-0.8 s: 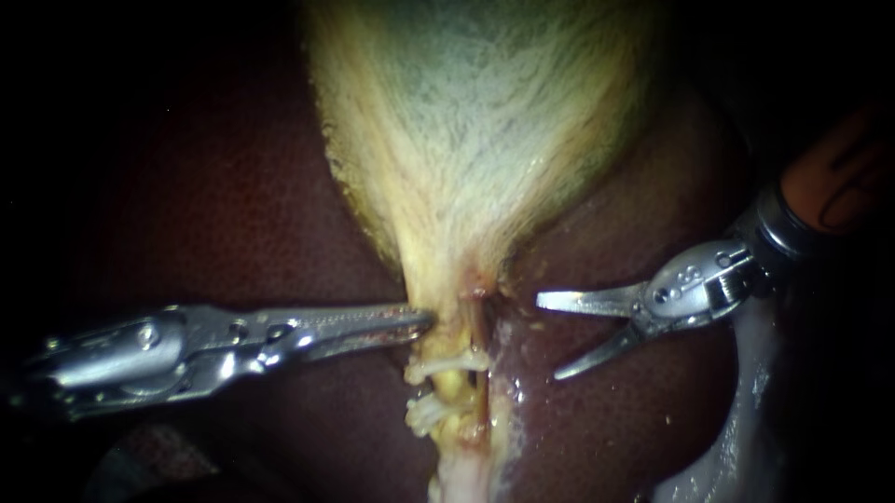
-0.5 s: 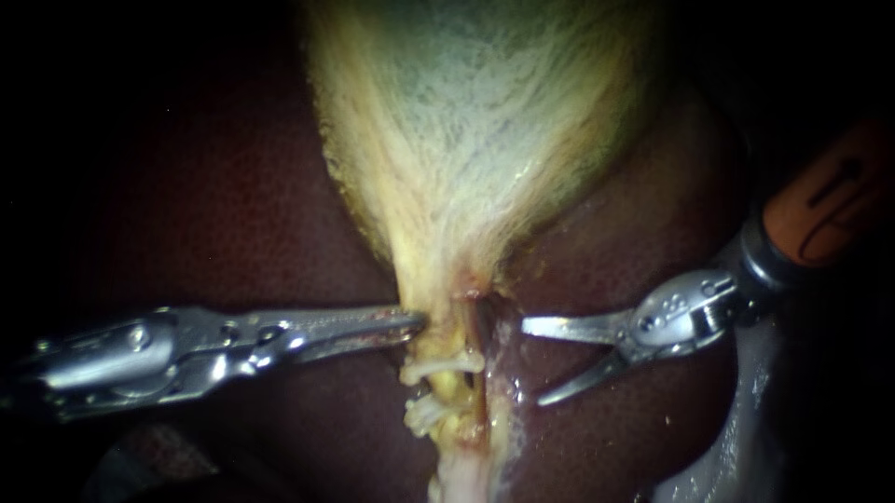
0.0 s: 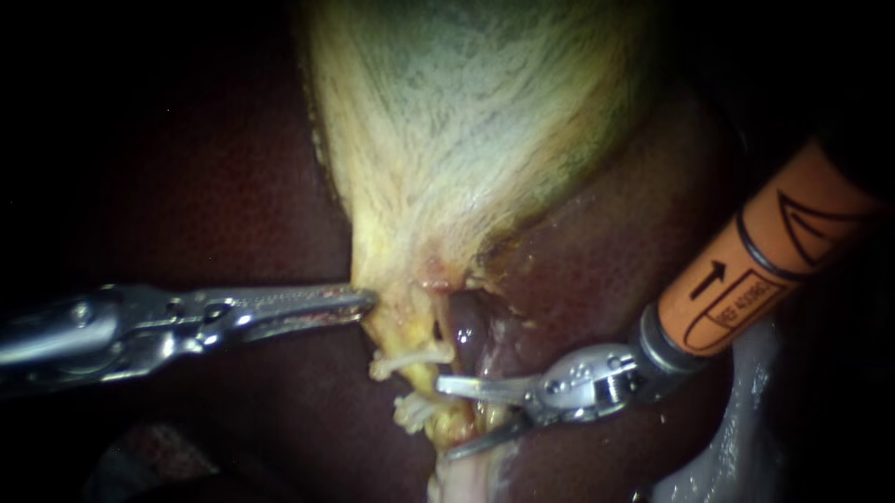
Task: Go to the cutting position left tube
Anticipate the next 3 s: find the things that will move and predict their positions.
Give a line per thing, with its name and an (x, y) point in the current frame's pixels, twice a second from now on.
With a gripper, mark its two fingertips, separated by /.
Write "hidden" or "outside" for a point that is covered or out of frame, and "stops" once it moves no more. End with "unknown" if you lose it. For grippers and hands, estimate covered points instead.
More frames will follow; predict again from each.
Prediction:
right gripper: (438, 383)/(446, 454) (432, 372)/(440, 441) (426, 361)/(433, 427) (407, 366)/(417, 431) (380, 382)/(393, 447) (368, 386)/(383, 445) (364, 386)/(378, 444)

